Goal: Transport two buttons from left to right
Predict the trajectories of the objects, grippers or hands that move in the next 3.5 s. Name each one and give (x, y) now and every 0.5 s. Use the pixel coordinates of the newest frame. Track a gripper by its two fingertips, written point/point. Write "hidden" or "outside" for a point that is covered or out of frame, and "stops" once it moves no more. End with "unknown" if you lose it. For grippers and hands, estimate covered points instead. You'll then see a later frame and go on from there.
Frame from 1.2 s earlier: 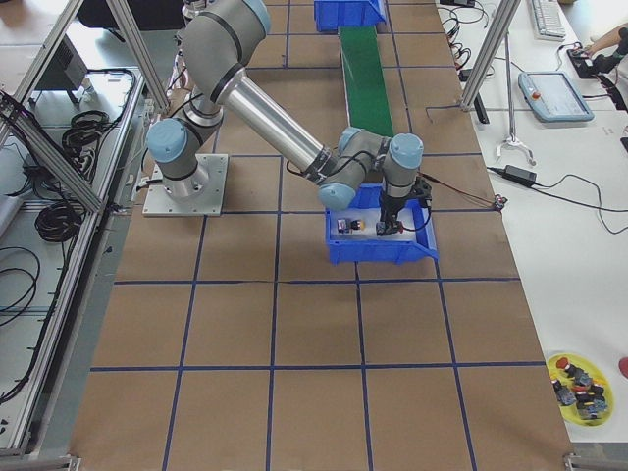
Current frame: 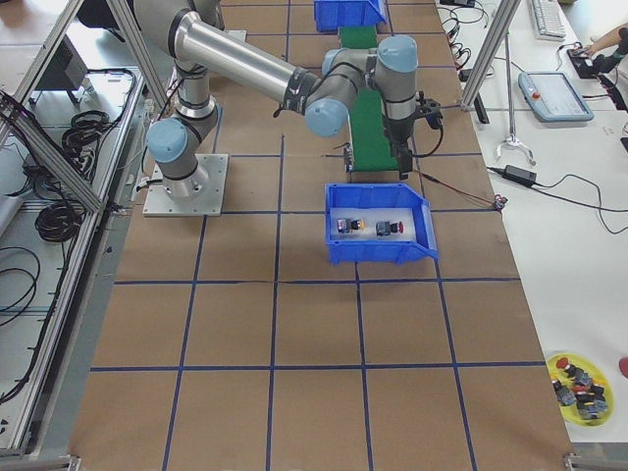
robot's right gripper: (396, 159)/(404, 181) (376, 107)/(376, 128) (347, 60)/(346, 79) (343, 60)/(341, 78) (343, 60)/(341, 79) (341, 64)/(339, 83) stops

